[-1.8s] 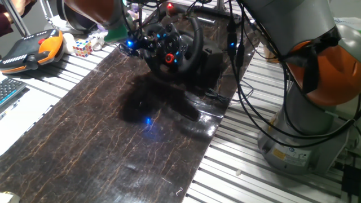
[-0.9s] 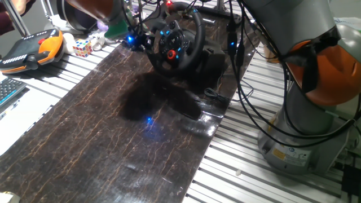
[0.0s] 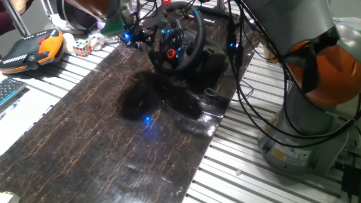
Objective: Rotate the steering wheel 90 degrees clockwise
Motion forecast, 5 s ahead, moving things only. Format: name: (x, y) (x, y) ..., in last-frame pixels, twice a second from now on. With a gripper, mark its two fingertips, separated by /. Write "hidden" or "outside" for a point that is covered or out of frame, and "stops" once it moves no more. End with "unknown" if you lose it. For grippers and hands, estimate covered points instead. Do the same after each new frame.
gripper: (142, 49)/(149, 48) (139, 50)/(156, 46) (143, 49)/(155, 46) (146, 48)/(153, 47) (143, 48)/(150, 46) (139, 46)/(147, 45) (140, 44)/(147, 44) stops

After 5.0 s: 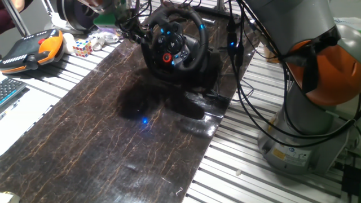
gripper: (140, 42)/(149, 43) (132, 44)/(150, 45) (131, 45)/(150, 44) (132, 44)/(151, 43) (132, 43)/(152, 42) (133, 43)/(152, 43) (133, 44)/(152, 42) (134, 44)/(152, 42) (135, 45)/(152, 43) (141, 45)/(148, 44) (141, 43)/(148, 43)

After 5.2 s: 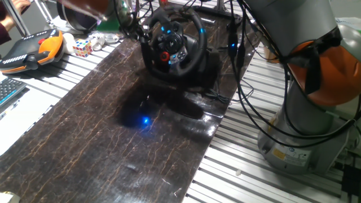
gripper: (141, 40)/(148, 40) (143, 32)/(150, 32) (145, 29)/(151, 30) (146, 26)/(152, 29) (147, 23)/(153, 26) (148, 21)/(154, 23) (148, 21)/(154, 24) (148, 20)/(154, 24) (143, 17)/(156, 24) (137, 18)/(154, 24) (132, 24)/(150, 28)

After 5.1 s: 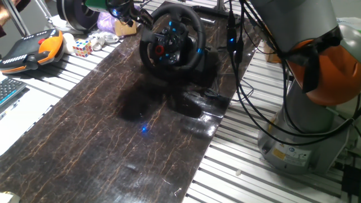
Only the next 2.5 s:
gripper: (132, 24)/(150, 28) (131, 33)/(145, 34) (137, 37)/(142, 36) (141, 39)/(141, 39) stops

